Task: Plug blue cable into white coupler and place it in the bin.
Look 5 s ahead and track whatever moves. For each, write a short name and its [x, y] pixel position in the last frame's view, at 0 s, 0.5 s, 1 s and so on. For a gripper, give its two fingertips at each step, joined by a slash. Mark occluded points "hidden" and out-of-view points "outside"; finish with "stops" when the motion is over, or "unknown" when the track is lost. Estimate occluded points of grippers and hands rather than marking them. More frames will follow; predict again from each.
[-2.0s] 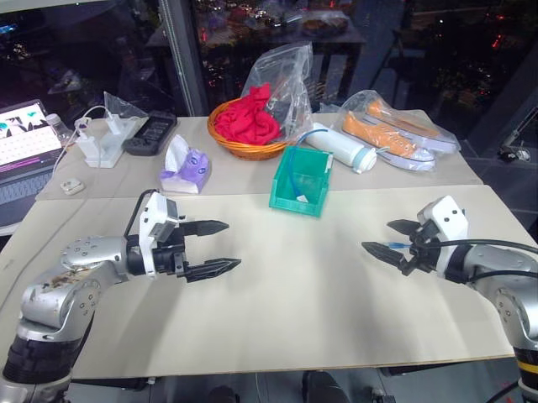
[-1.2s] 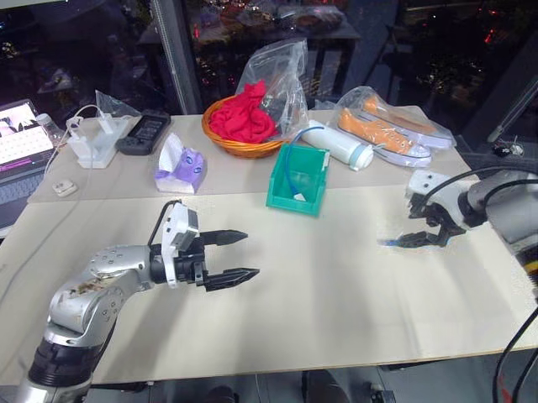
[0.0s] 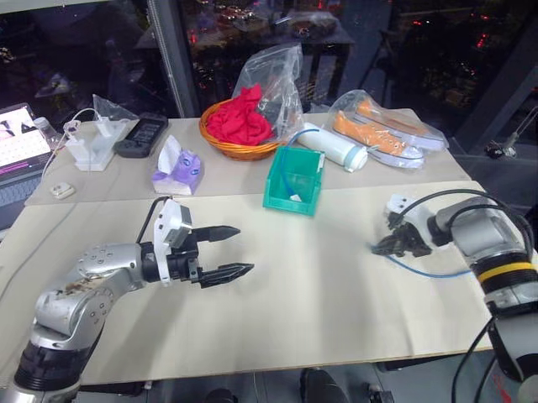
blue ethernet cable: [427, 271] [372, 281] [317, 291] [317, 291] [317, 291] [324, 278] [342, 240] [348, 231] [350, 232] [348, 229] [346, 227]
left gripper: [240, 231]/[254, 265] [239, 238]/[251, 272] [238, 244]/[249, 280] [248, 258]/[254, 285] [260, 270]/[262, 285] [265, 274]/[266, 282] [284, 252]/[286, 258] [292, 246]/[294, 253] [294, 246]/[297, 254] stops
right gripper: [372, 251]/[376, 245] [319, 270]/[324, 263] [266, 289]/[273, 280] [278, 278]/[290, 255] [292, 263]/[305, 240] [294, 282]/[309, 260] [289, 276]/[295, 278] [301, 241]/[304, 252] [300, 234]/[304, 247] stops

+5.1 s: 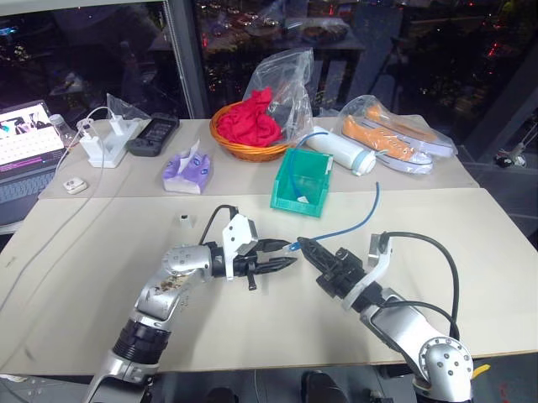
blue ethernet cable: [346, 227] [360, 224] [362, 220] [363, 222] [363, 222] [366, 217] [370, 211] [370, 205] [360, 204] [348, 205] [341, 208]
small white coupler: [187, 221] [187, 221] [187, 221] [187, 221] [190, 221] [232, 238] [279, 259] [318, 276] stops
left gripper: [292, 243]/[298, 259] [234, 228]/[252, 240] [161, 235]/[198, 235] [171, 220]/[204, 220] [183, 219]/[201, 218] [229, 236]/[241, 239] [279, 256]/[288, 264] [320, 272]/[326, 284] stops
right gripper: [298, 238]/[301, 244] [310, 234]/[312, 242] [311, 231]/[313, 238] [311, 231]/[313, 238] [311, 231]/[313, 238] [315, 236]/[318, 243] [320, 243]/[324, 249] [324, 249]/[330, 254] [324, 252]/[329, 257] [320, 259]/[325, 264] [318, 262]/[323, 267]

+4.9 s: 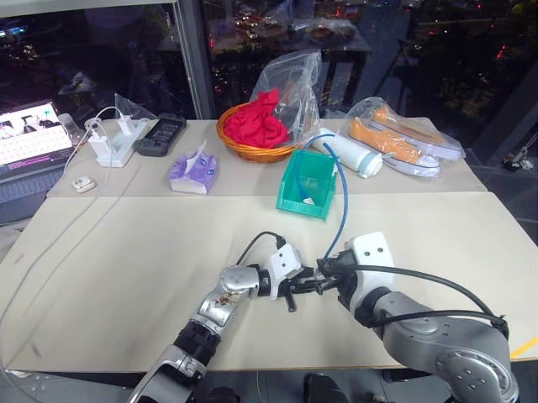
blue ethernet cable: [341, 207] [340, 213] [339, 216] [330, 216] [339, 211] [361, 198] [364, 201] [358, 208] [346, 209] [343, 209] [324, 209]
right gripper: [318, 261]/[323, 266] [319, 266]/[324, 270] [318, 270]/[324, 273] [314, 271]/[319, 271] [319, 265]/[324, 266] [334, 248]/[339, 251] [330, 249]/[335, 253] [326, 256]/[331, 260] [320, 261]/[325, 265] [320, 259]/[325, 263] [315, 264]/[321, 263]

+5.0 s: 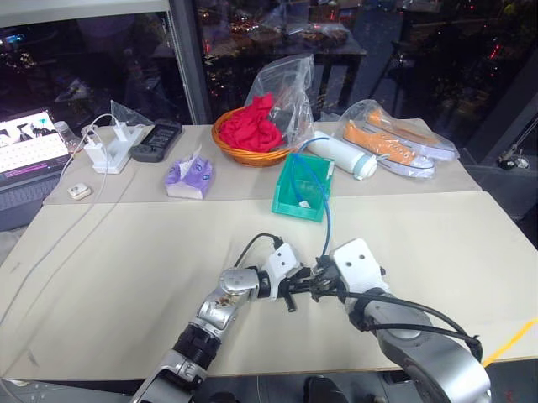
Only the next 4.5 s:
blue ethernet cable: [324, 209] [313, 208] [305, 213] [299, 219] [296, 223] [293, 227] [356, 186] [329, 127] [318, 151] [316, 153]
small white coupler: [316, 275] [308, 275] [306, 276] [305, 277] [304, 278] [303, 279] [327, 248] [306, 194] [308, 198] [308, 198]
left gripper: [318, 270]/[324, 282] [309, 271]/[316, 283] [308, 272]/[314, 284] [308, 271]/[316, 285] [307, 269]/[318, 286] [306, 267]/[319, 287] [281, 257]/[296, 278] [274, 243]/[293, 263] [259, 233]/[279, 251] [141, 215]/[176, 213]
right gripper: [315, 264]/[321, 263] [308, 263]/[314, 261] [305, 264]/[311, 263] [302, 270]/[308, 268] [301, 271]/[307, 270] [300, 273]/[307, 271] [326, 233]/[331, 237] [309, 176]/[314, 180] [327, 158]/[357, 155] [351, 217]/[381, 210]

